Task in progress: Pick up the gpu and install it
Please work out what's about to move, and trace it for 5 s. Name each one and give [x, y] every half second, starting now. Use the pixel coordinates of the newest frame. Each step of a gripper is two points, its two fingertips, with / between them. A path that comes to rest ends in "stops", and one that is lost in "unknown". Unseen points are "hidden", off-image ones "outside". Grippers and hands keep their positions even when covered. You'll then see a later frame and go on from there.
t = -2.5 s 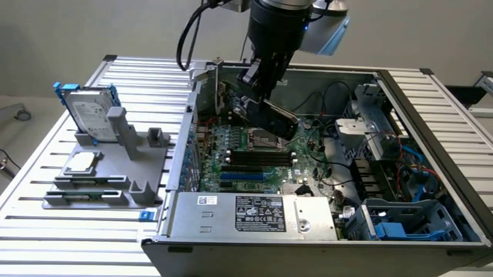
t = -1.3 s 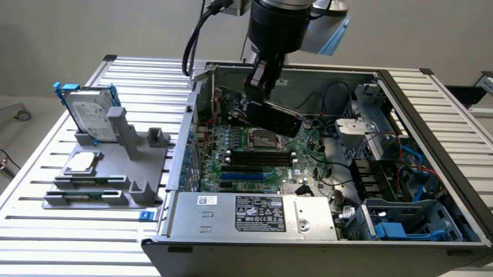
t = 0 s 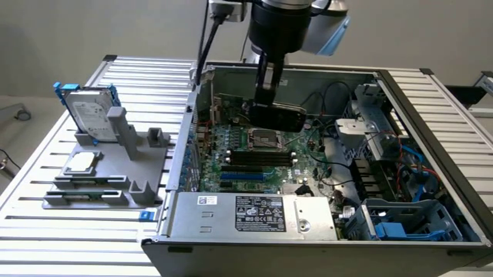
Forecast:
graphics card: [259, 112] [259, 114] [259, 117] [258, 120] [256, 122] [255, 125] [255, 127] [255, 128] stops
gripper: [261, 106]/[260, 112] [262, 108]/[262, 114] [262, 111]/[262, 117] [260, 114]/[260, 120] [258, 116]/[259, 123] [258, 119]/[259, 126] [258, 122]/[258, 128] [257, 123]/[258, 129] stops

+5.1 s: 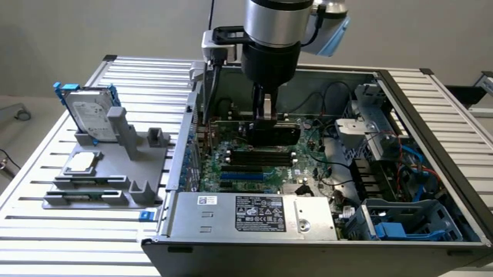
graphics card: [255, 132] [254, 135] [254, 137] [253, 140] [252, 142] [251, 145] [250, 148] [248, 150] [247, 152] stops
gripper: [257, 126]/[258, 133] [257, 128]/[258, 135] [257, 132]/[257, 139] [256, 136]/[256, 142] [255, 137]/[255, 144] [254, 139]/[255, 146] [253, 142]/[253, 149] [251, 145]/[251, 152] [250, 147]/[250, 153] stops

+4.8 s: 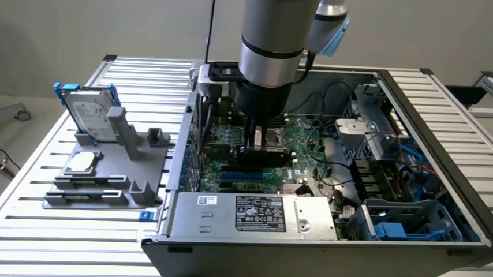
graphics card: [246, 155] [245, 156] [244, 157] [243, 158] [243, 159] [242, 160] stops

